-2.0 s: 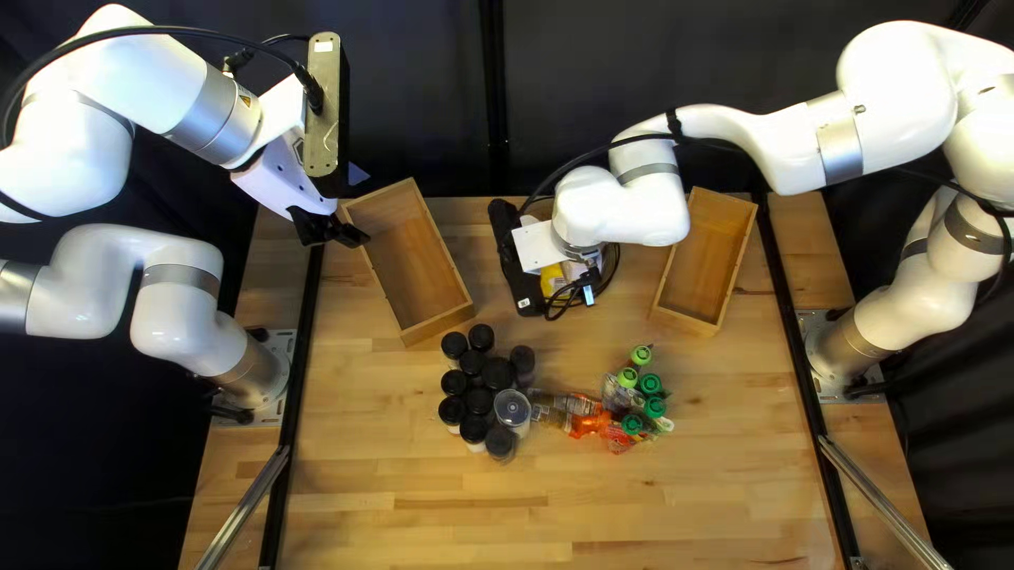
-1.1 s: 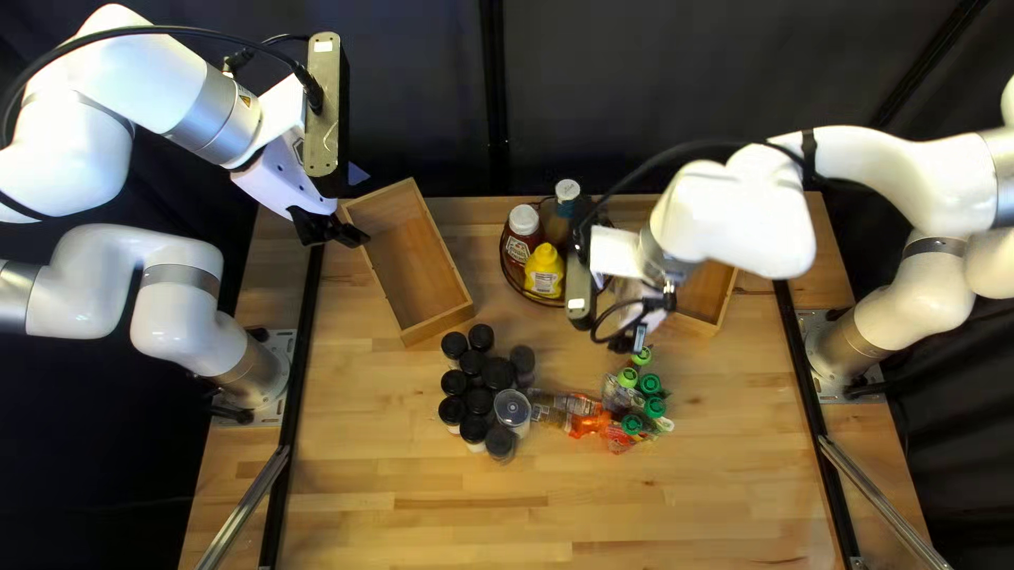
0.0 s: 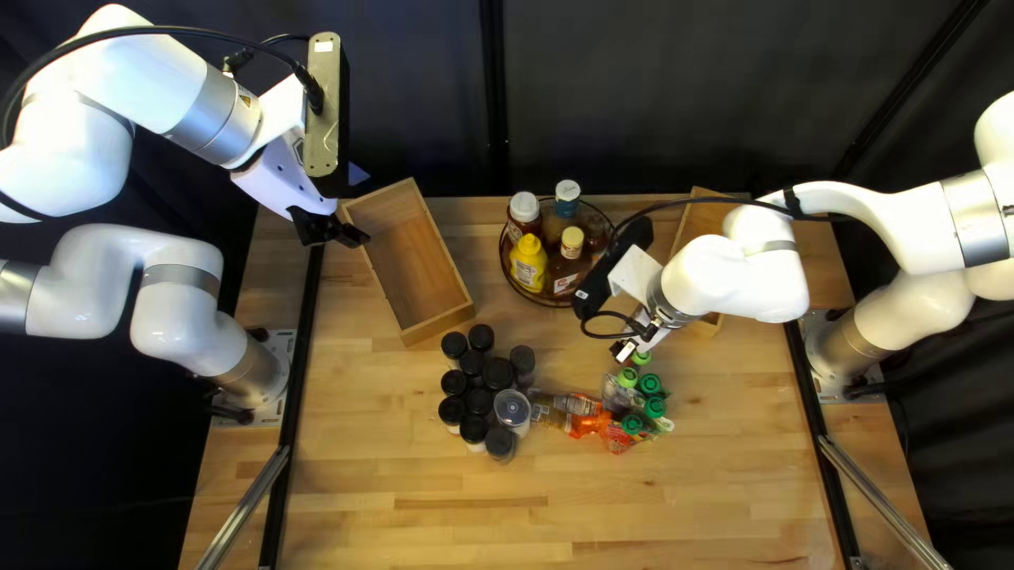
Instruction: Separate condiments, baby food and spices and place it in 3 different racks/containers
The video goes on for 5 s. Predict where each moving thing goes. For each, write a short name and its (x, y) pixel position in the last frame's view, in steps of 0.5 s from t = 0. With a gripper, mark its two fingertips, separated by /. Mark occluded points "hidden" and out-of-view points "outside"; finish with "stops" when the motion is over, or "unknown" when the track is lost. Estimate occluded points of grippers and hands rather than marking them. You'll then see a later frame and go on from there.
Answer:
orange baby food pouch with lime cap: (632, 374) (633, 372) (650, 330) (667, 288) (684, 245) (692, 238) (699, 231) (700, 226) (694, 236) stops
robot's right gripper: (618, 346)/(647, 307) (632, 353)/(655, 325) (639, 340)/(639, 340) (642, 300)/(642, 300) (695, 220)/(695, 220) (732, 192)/(732, 192) (732, 193)/(732, 193) (716, 197)/(716, 197) (707, 205)/(707, 205) (704, 230)/(720, 188) (684, 248)/(685, 204)

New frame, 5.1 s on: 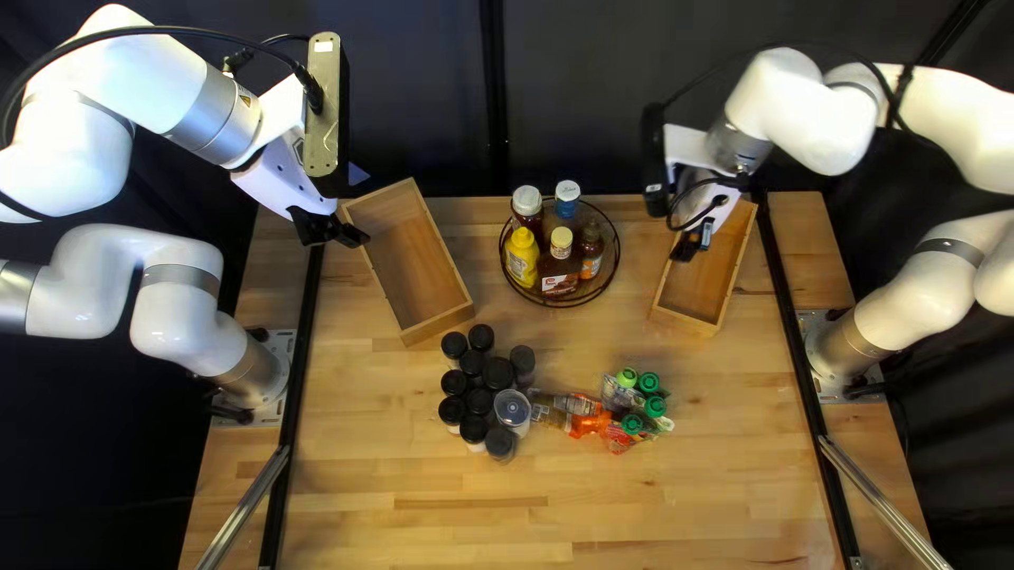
red baby food pouch with green cap: (623, 434) (623, 434) (623, 434) (623, 434) hidden hidden hidden hidden (693, 303) (703, 267) (704, 258)
robot's right gripper: (679, 254)/(676, 210) (663, 336)/(640, 286) (682, 387)/(656, 333) (671, 442)/(639, 386) (657, 458)/(617, 408) (634, 429)/(634, 429) (625, 427)/(625, 427) (644, 380)/(644, 380) (685, 289)/(685, 289) (720, 253)/(720, 253) (726, 246)/(726, 246)

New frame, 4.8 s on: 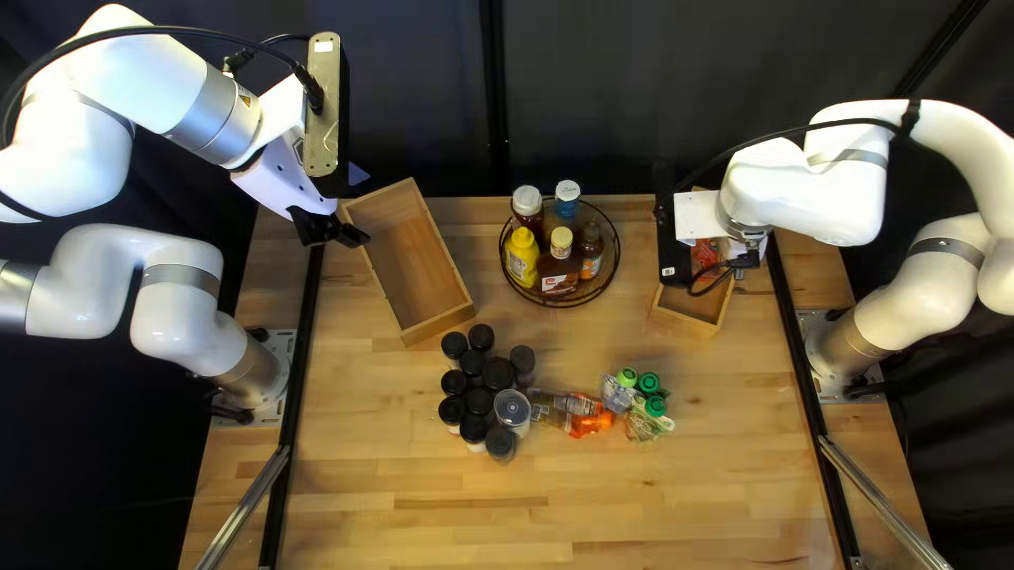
red baby food pouch with green cap: (708, 255) (698, 263) (688, 271) (687, 273) (686, 275) hidden hidden hidden hidden hidden hidden
pale blue baby food pouch: (619, 393) (619, 393) (619, 393) (619, 393) (619, 393) (619, 393) (619, 393) (619, 393) (621, 387) (626, 363) (631, 339)
robot's right gripper: (727, 247)/(727, 247) (718, 252)/(718, 252) (700, 262)/(700, 262) (700, 290)/(695, 239) (692, 334)/(678, 279) (630, 377)/(639, 319) (609, 396)/(626, 341) (607, 393)/(625, 346) (615, 373)/(616, 372) (611, 368)/(612, 366) (623, 324)/(624, 323)

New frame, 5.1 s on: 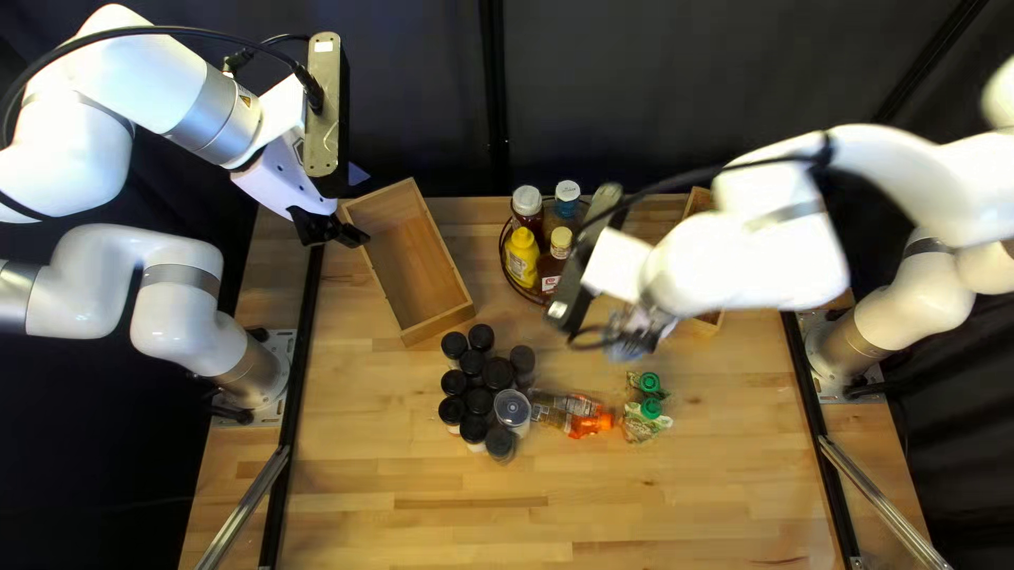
pale blue baby food pouch: (632, 336) (697, 258) (721, 230) (734, 214) (736, 215) (731, 226) (730, 230) (731, 229) (732, 226) (733, 224) hidden
robot's right gripper: (632, 312)/(632, 311) (706, 219)/(706, 219) (753, 170)/(753, 170) (753, 170)/(754, 170) (740, 179)/(740, 179) (715, 211)/(753, 174) (708, 215)/(745, 173) (658, 297)/(683, 245) (635, 371)/(659, 317) (621, 389)/(648, 339) (639, 378)/(647, 363)

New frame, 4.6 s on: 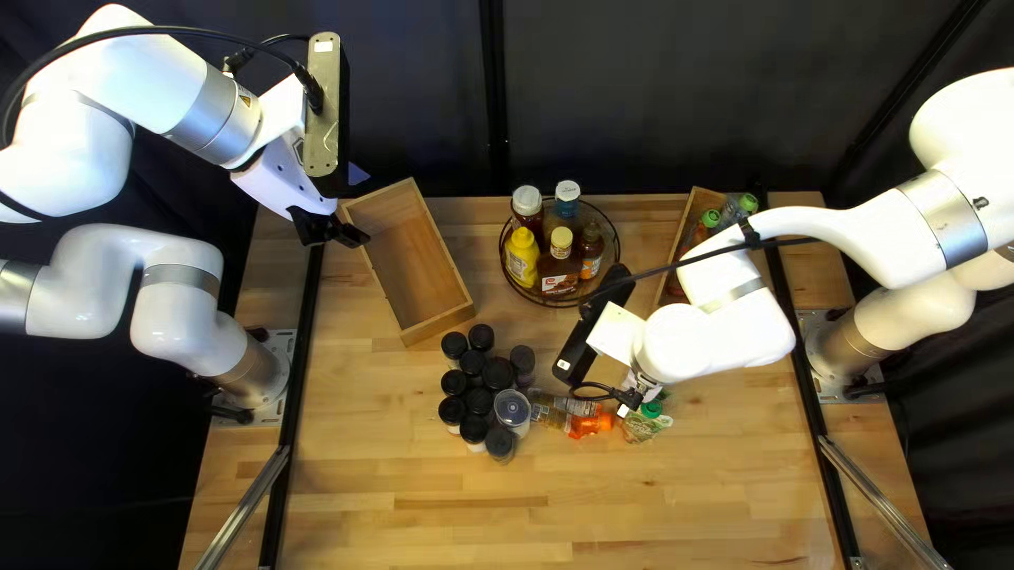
dark green baby food pouch: (645, 394) (649, 376) (653, 358) (664, 336) (707, 301) (709, 289) (711, 277) (713, 268) stops
robot's right gripper: (624, 390)/(651, 341) (642, 372)/(643, 370) (640, 366)/(641, 365) (664, 311)/(665, 310) (709, 271)/(709, 270) (741, 238)/(741, 238) (724, 223)/(725, 222) (699, 253)/(733, 212) (675, 311)/(702, 262) (641, 395)/(661, 339) (638, 419)/(657, 366)

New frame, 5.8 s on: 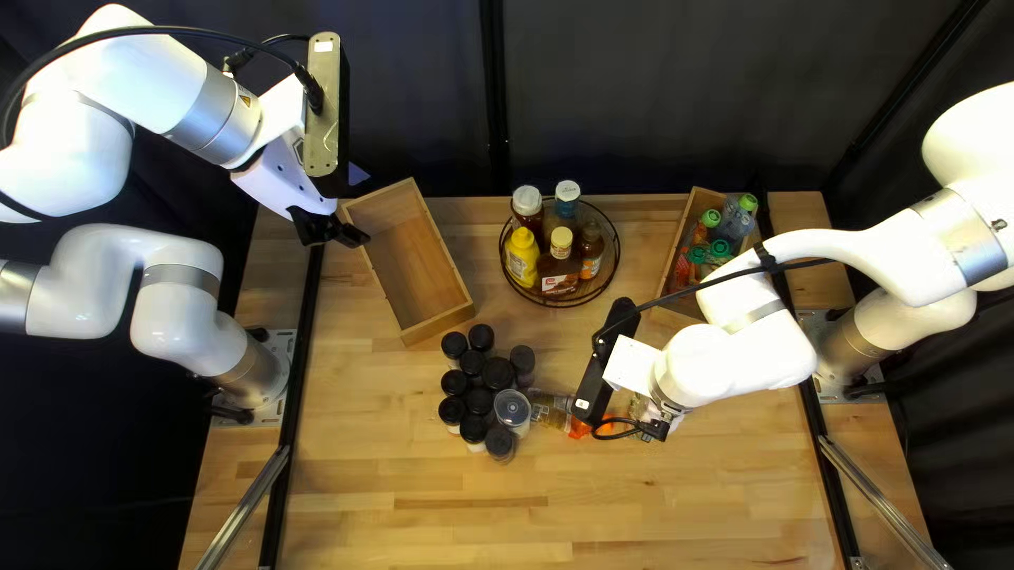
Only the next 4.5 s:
green and white baby food pouch: (646, 415) (662, 387) (708, 316) (720, 294) (713, 295) (708, 296) hidden (708, 295) stops
robot's right gripper: (649, 400)/(649, 400) (669, 379)/(669, 378) (712, 305)/(712, 305) (732, 268)/(732, 268) (716, 278)/(729, 260) (711, 304)/(739, 257) (664, 399)/(674, 341) (632, 446)/(635, 388) (617, 453)/(622, 399) (610, 446)/(616, 394)

